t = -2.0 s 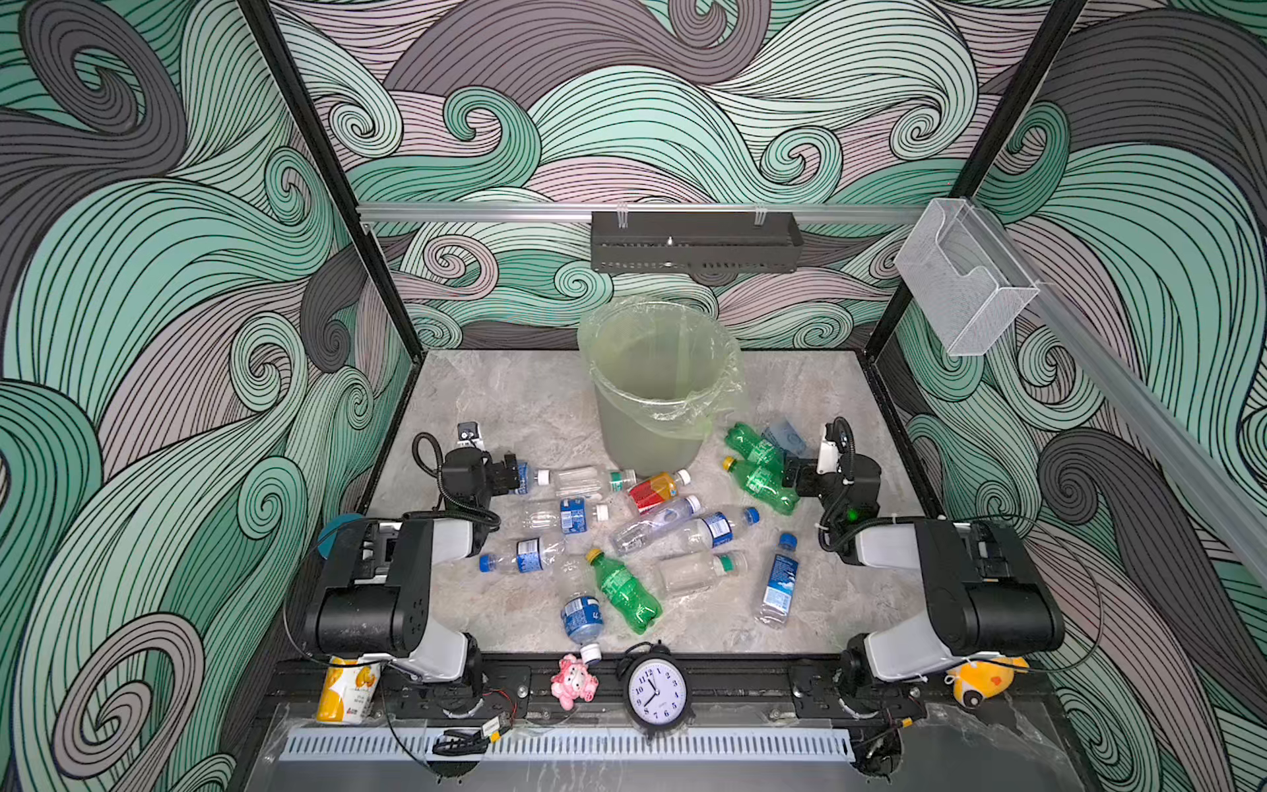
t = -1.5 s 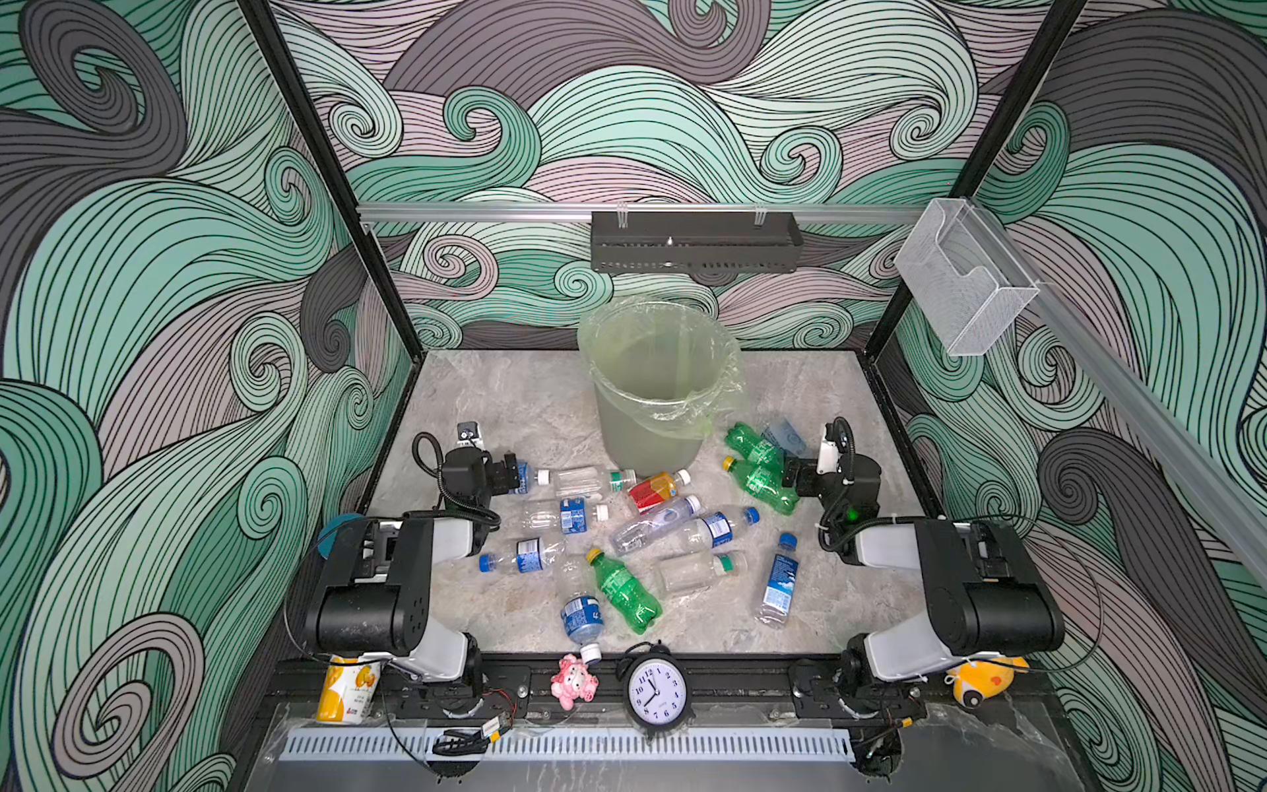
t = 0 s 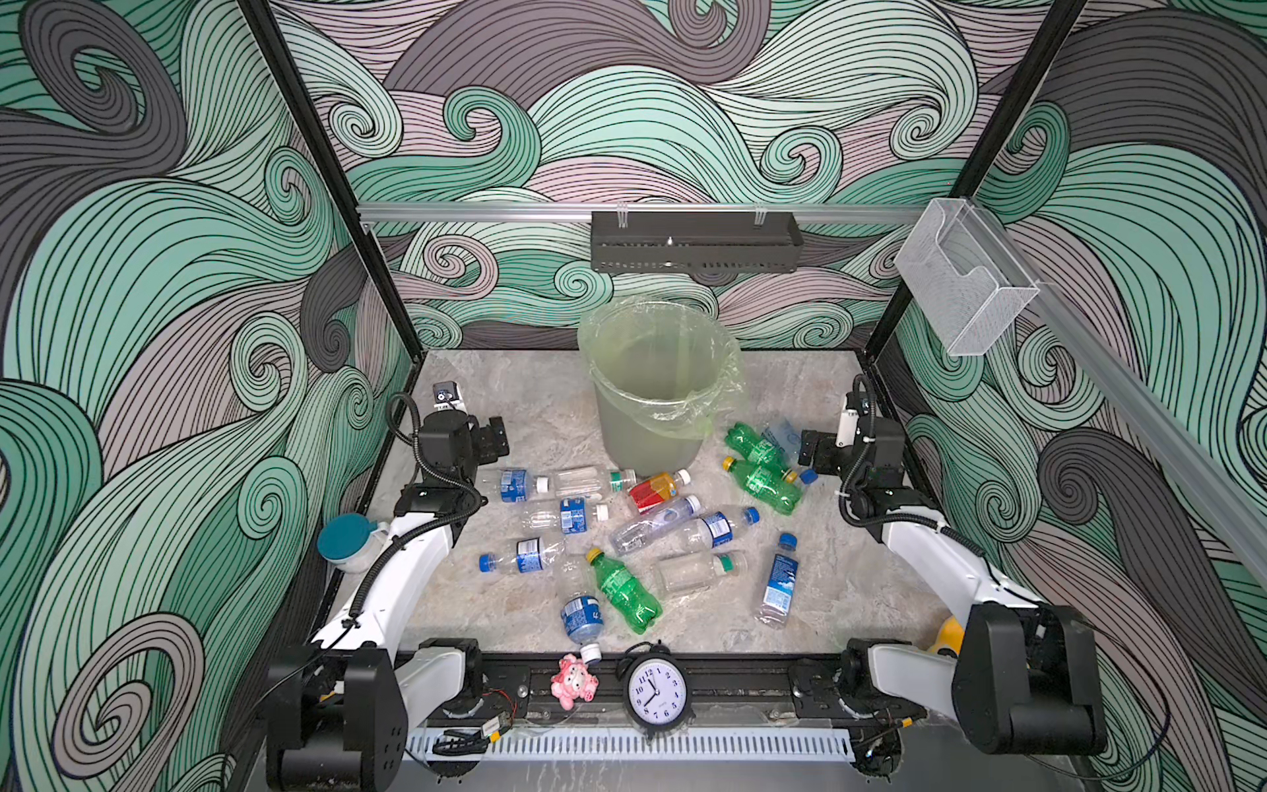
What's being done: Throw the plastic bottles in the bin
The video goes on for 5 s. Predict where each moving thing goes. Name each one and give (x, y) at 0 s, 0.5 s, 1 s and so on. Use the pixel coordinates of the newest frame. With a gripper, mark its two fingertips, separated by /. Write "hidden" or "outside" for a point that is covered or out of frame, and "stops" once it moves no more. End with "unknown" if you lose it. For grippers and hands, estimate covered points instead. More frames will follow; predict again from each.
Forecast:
clear bottle with pale blue label: (788, 447) (788, 447) (788, 449) (788, 452) (792, 448) (804, 422) (786, 386) (663, 384) hidden hidden hidden
robot's left gripper: (443, 428)/(495, 419) (457, 427)/(506, 420) (460, 437)/(510, 431) (462, 440)/(511, 435) (468, 447)/(517, 441) stops
robot's right gripper: (803, 433)/(853, 437) (783, 419)/(821, 422) (770, 434)/(802, 437) (771, 447)/(799, 450) (780, 446)/(802, 450) (793, 416)/(815, 419) (772, 388)/(790, 383) (685, 334)/(720, 322) (769, 378)/(810, 376) (760, 448)/(794, 455) (744, 455)/(777, 462)

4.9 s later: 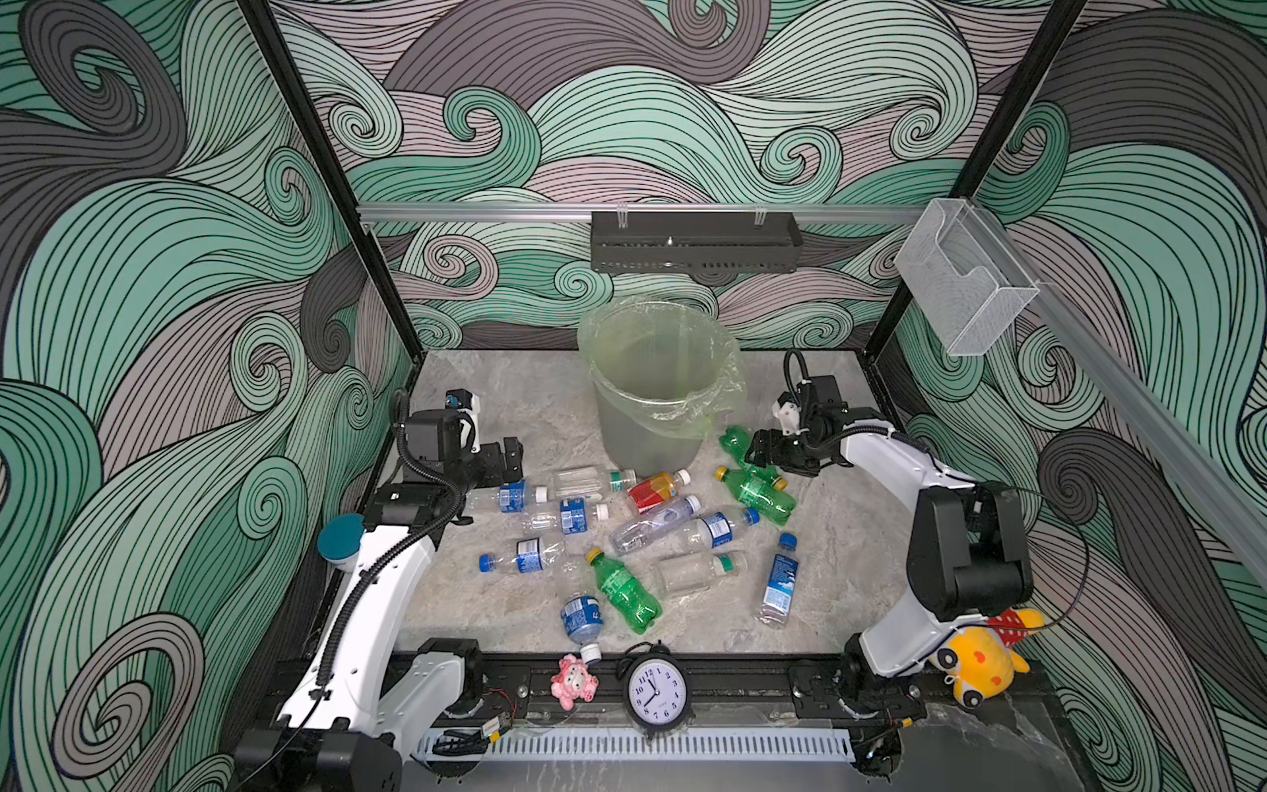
green bottle with yellow cap: (750, 455) (751, 452) (752, 448) (754, 444) (773, 421) (784, 398) (711, 317) (659, 400) stops
robot's left gripper: (470, 453)/(522, 448) (468, 454)/(521, 450) (470, 455)/(523, 451) (471, 456)/(523, 452) (471, 456)/(523, 453) (477, 457)/(528, 455) (479, 454)/(530, 452) (476, 455)/(528, 458) (486, 457)/(536, 464) (493, 462)/(528, 493) (493, 477)/(517, 513)
robot's right gripper: (747, 459)/(780, 465) (739, 451)/(769, 457) (739, 449)/(768, 454) (741, 453)/(768, 457) (759, 435)/(784, 436) (770, 410)/(795, 409) (695, 334)/(723, 323) (710, 376)/(751, 360) (773, 431)/(817, 433) (778, 433)/(821, 442) (781, 439)/(822, 449)

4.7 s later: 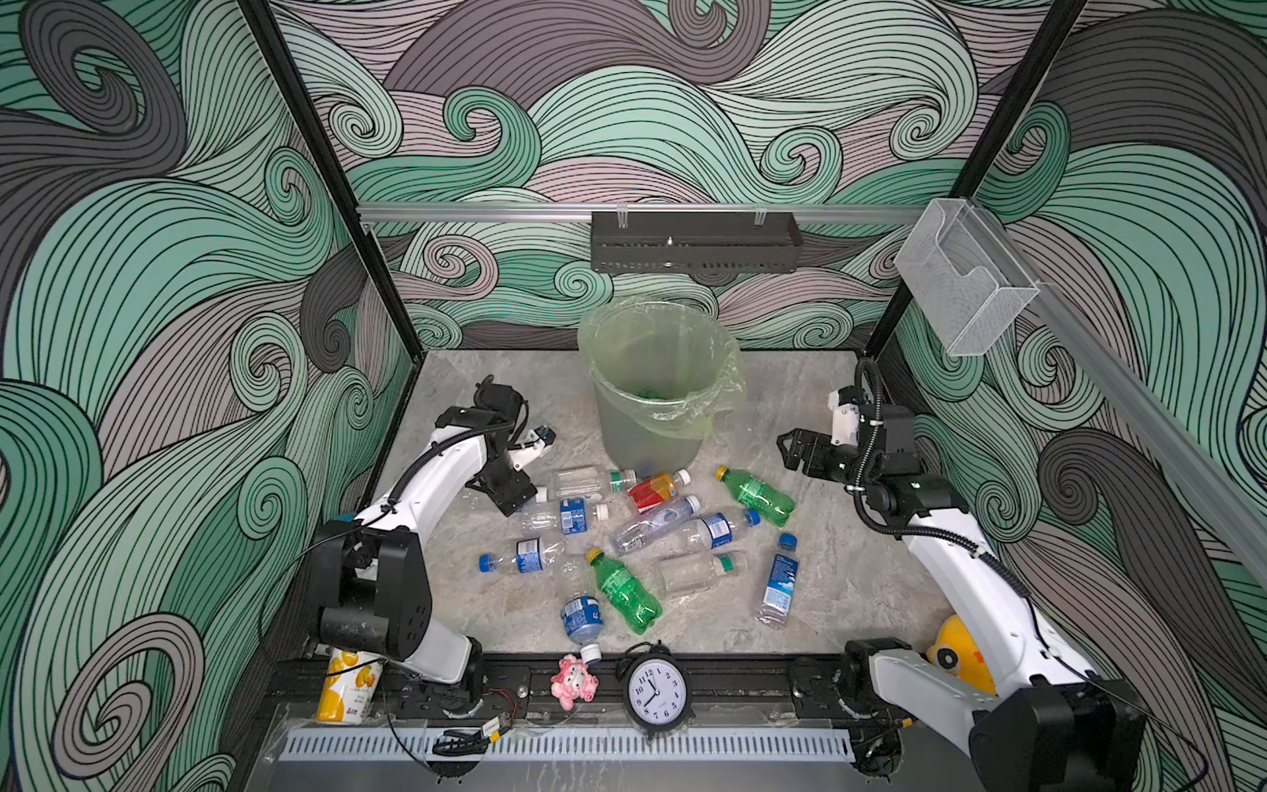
blue-label bottle with white cap: (505, 499) (506, 498) (507, 497) (503, 476) (499, 445) (530, 401) (585, 353) (624, 359) (637, 393) (644, 394) (649, 392)
robot's left gripper: (492, 473)/(520, 507) (496, 479)/(517, 514) (503, 482)/(522, 511) (500, 469)/(519, 493) (484, 422)/(517, 439) (489, 427)/(526, 435) (526, 360)/(558, 368) (596, 300)/(642, 313) (518, 374)/(573, 387) (490, 433)/(545, 440) (481, 435)/(538, 441)
robot's right gripper: (780, 440)/(822, 449) (780, 438)/(822, 448) (780, 439)/(821, 449) (780, 443)/(820, 453) (776, 446)/(815, 457) (769, 440)/(805, 450) (765, 443)/(800, 453) (765, 453)/(802, 461) (737, 467)/(776, 465) (736, 486)/(776, 483) (741, 500)/(776, 498)

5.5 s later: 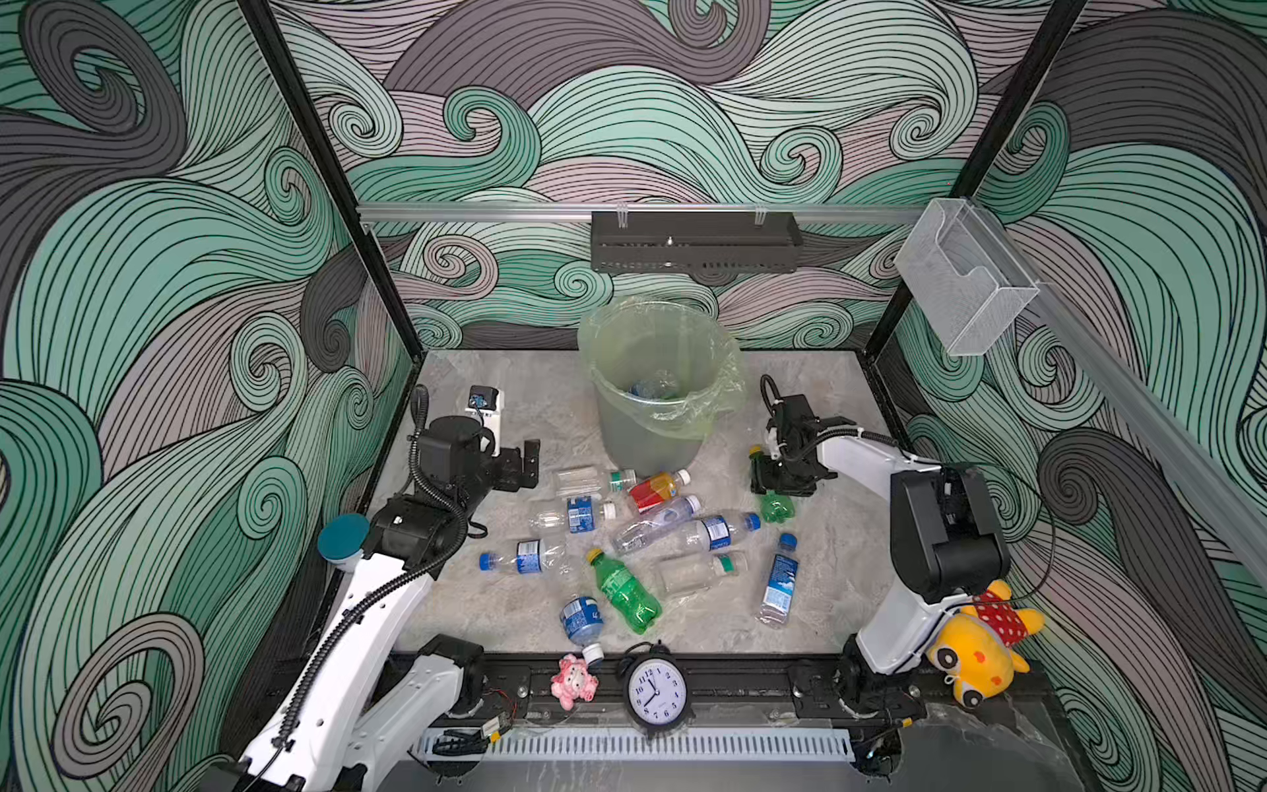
green bottle with yellow cap: (770, 485) (774, 467) (782, 432) (778, 416) (695, 313) (642, 369) (630, 380) stops
blue-label bottle with blue cap: (780, 580) (780, 580) (780, 580) (780, 580) (780, 580) (780, 580) (780, 580) (780, 580) (778, 580) (778, 578) (790, 535)
robot's right gripper: (753, 490)/(782, 491) (760, 472)/(786, 474) (768, 439)/(792, 439) (765, 425)/(787, 421) (691, 316)/(723, 311) (740, 373)/(777, 366) (777, 471)/(820, 476) (770, 545)/(815, 557) (756, 557)/(795, 574) (758, 561)/(786, 571) (770, 516)/(798, 522)

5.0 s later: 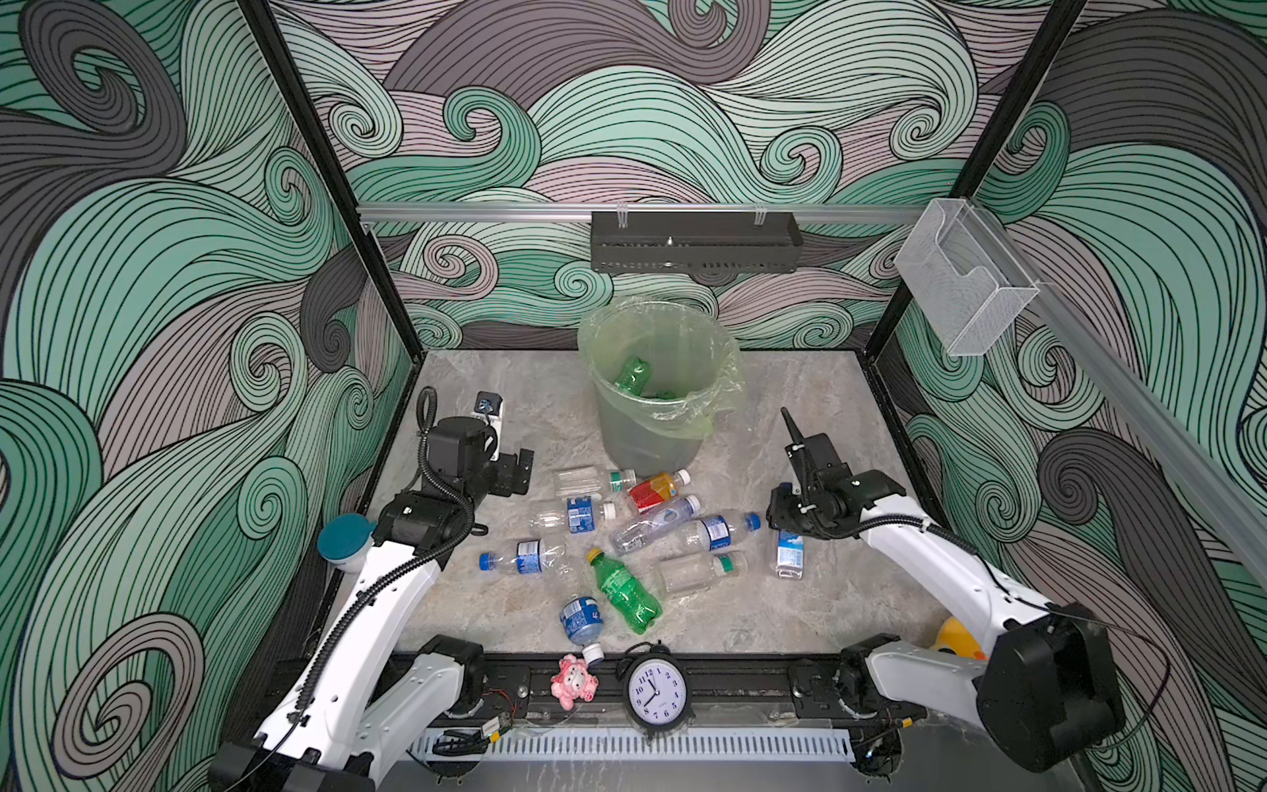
blue-label bottle with blue cap: (790, 535) (809, 470) (815, 423) (737, 377) (626, 346) hidden hidden hidden hidden hidden hidden
clear bottle with green neck band: (592, 481) (592, 481) (592, 481) (592, 481) (592, 481) (592, 481) (592, 481) (591, 481) (589, 480) (582, 474) (566, 464)
robot's left gripper: (469, 443)/(525, 452) (467, 443)/(523, 455) (468, 445)/(524, 456) (469, 445)/(525, 455) (479, 446)/(534, 460) (509, 454)/(554, 476) (540, 460)/(573, 488) (560, 463)/(588, 489) (566, 473)/(591, 497) (565, 472)/(583, 489) (550, 476)/(569, 493)
robot's right gripper: (770, 516)/(798, 522) (798, 444)/(827, 449) (790, 423)/(815, 423) (738, 314)/(768, 307) (713, 358)/(750, 353) (785, 411)/(826, 417) (782, 440)/(821, 450) stops

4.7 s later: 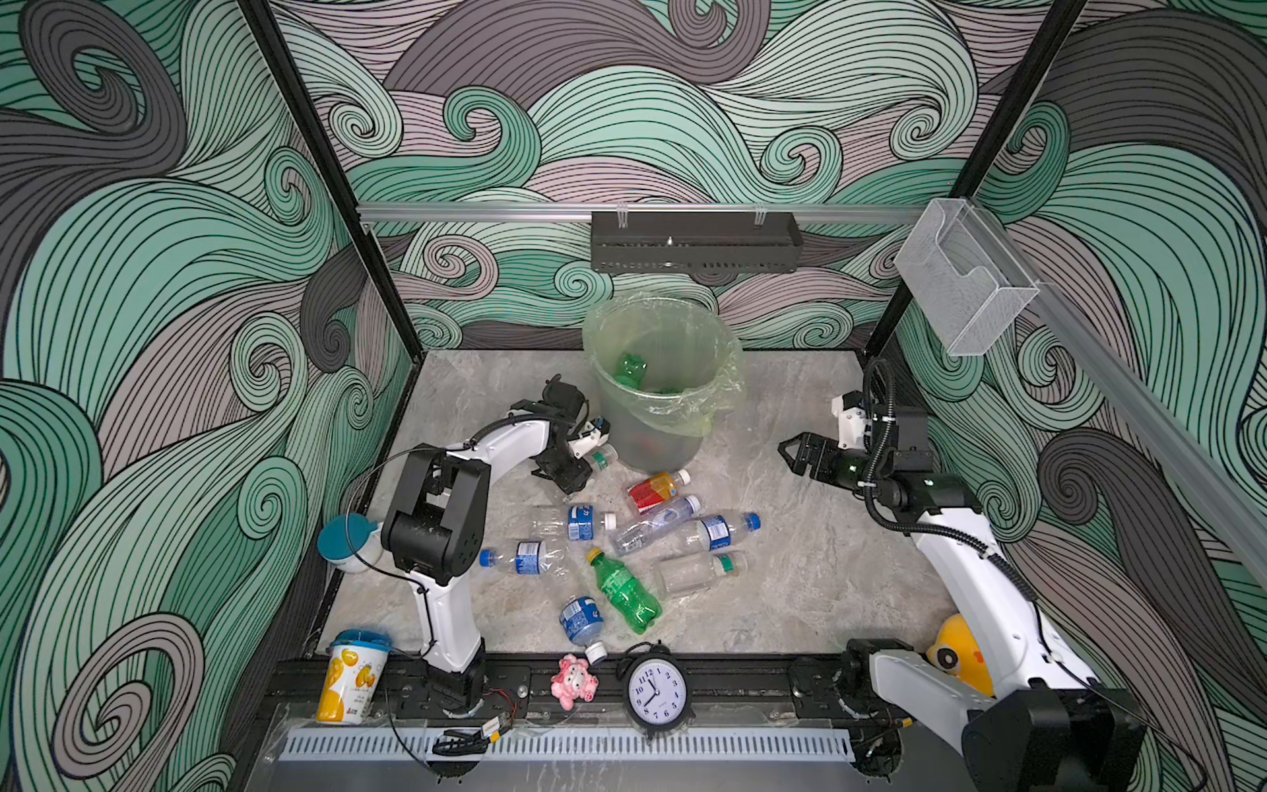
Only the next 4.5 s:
clear bottle with green neck band: (578, 471) (558, 460) (535, 424) (534, 405) (615, 315) (649, 351) (655, 380) stops
robot's left gripper: (563, 470)/(580, 488) (540, 467)/(561, 482) (513, 433)/(541, 441) (515, 425)/(544, 432) (585, 291)/(617, 303) (575, 337)/(615, 347) (491, 411)/(539, 416) (480, 437)/(529, 438) stops
robot's right gripper: (781, 447)/(818, 459) (780, 447)/(817, 459) (780, 452)/(817, 464) (779, 454)/(816, 466) (778, 458)/(815, 470) (765, 477)/(804, 478) (727, 510)/(755, 485) (716, 532)/(728, 496) (714, 545)/(722, 514) (717, 548)/(724, 516)

